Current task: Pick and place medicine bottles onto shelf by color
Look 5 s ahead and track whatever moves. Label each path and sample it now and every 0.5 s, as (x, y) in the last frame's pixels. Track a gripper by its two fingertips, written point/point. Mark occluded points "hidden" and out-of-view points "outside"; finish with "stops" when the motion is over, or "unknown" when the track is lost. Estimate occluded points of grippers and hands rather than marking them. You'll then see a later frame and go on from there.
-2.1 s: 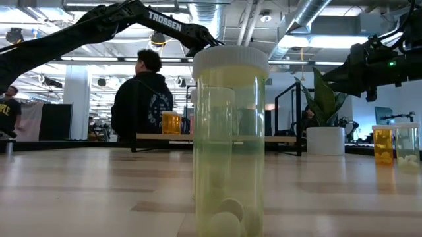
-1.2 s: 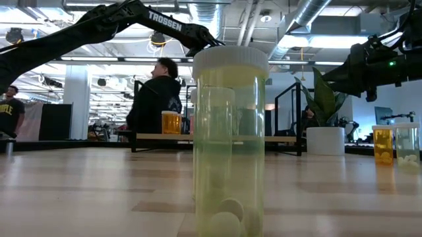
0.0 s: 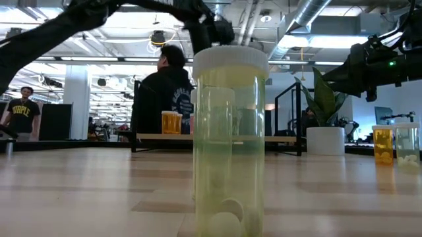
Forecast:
robot's left gripper: (213, 95)/(214, 96) (199, 48)/(204, 42) (131, 13)/outside outside outside outside outside outside outside outside outside

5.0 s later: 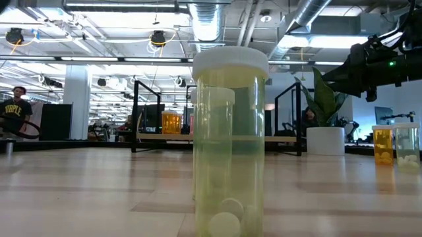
orange medicine bottle: hidden hidden (172, 92) (171, 95) (170, 101) (164, 108) (164, 110) (163, 117) (162, 118) stops
robot's left gripper: outside outside (146, 95)/(156, 89) (181, 92)/(191, 88) (170, 98)/(175, 96) (163, 106)/(166, 105) (164, 106)/(167, 106) (164, 112)/(167, 112) (163, 114)/(166, 114) (162, 118)/(165, 117) (163, 118)/(165, 117)

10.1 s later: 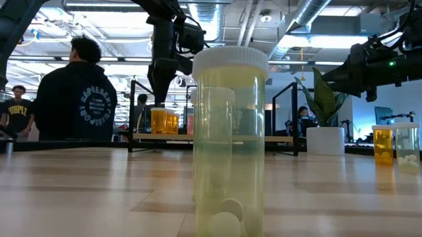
yellow medicine bottle: (213, 145) (213, 145) (213, 145) (213, 145) (213, 145) (213, 145) (213, 145) (213, 145) (216, 144) (223, 141) (226, 138)
yellow medicine bottle with pills: (230, 147) (230, 147) (230, 147) (230, 147) (230, 147) (229, 147) (220, 145) stops
robot's left gripper: (159, 103)/(161, 102) (185, 77)/(186, 74) (210, 58)/(209, 54) (209, 42)/(194, 33) (232, 16)/outside (247, 81)/(223, 68) (240, 110)/(225, 106) (230, 125)/(208, 129) (225, 127)/(211, 128) (240, 131)/(234, 133) (260, 128)/(258, 130)

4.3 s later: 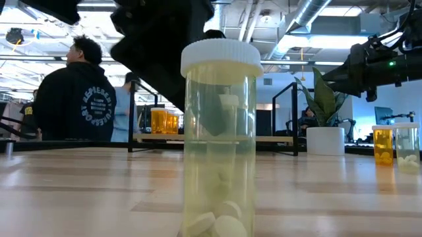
yellow medicine bottle: (222, 142) (225, 139) (228, 137) (231, 134) (230, 139) stops
robot's left gripper: (230, 130)/(223, 131) (255, 133)/(252, 135) (257, 123)/(257, 124) (244, 128)/(243, 129) (236, 136)/(236, 137) (236, 136)/(236, 137) (245, 112)/(246, 110) (233, 59)/(235, 52) (186, 22)/(190, 16) outside (140, 2)/outside
robot's right gripper: (319, 79)/(326, 88) (319, 79)/(326, 88) (319, 79)/(326, 88) (319, 79)/(326, 88) (319, 79)/(326, 88) (319, 79)/(326, 88) (319, 79)/(326, 88) (319, 79)/(326, 88) (321, 79)/(328, 88) (320, 66)/(325, 80) (323, 53)/(324, 72)

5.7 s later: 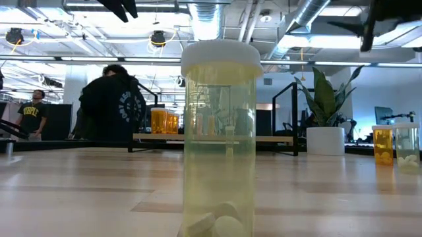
yellow medicine bottle: (229, 142) (229, 142) (229, 142) (229, 142) (229, 142) (228, 142) (228, 142) (228, 136) (229, 113) (231, 113) (233, 113)
robot's left gripper: (127, 23)/(135, 19) (128, 23)/(134, 20) (116, 27)/(120, 25) (109, 18)/(113, 15) (106, 15)/(110, 12) (106, 15)/(110, 12) (106, 15)/(110, 12) (106, 15)/(110, 12) (106, 15)/(111, 12) (107, 15)/(112, 12) (111, 17)/(117, 14)
robot's right gripper: outside/(325, 21) outside/(286, 20) (247, 38)/(262, 56) (222, 82)/(238, 95) (222, 110)/(238, 116) (221, 130)/(237, 134) (219, 132)/(232, 135) (223, 132)/(230, 135) (221, 101)/(227, 104) (229, 102)/(234, 104) (227, 101)/(232, 103)

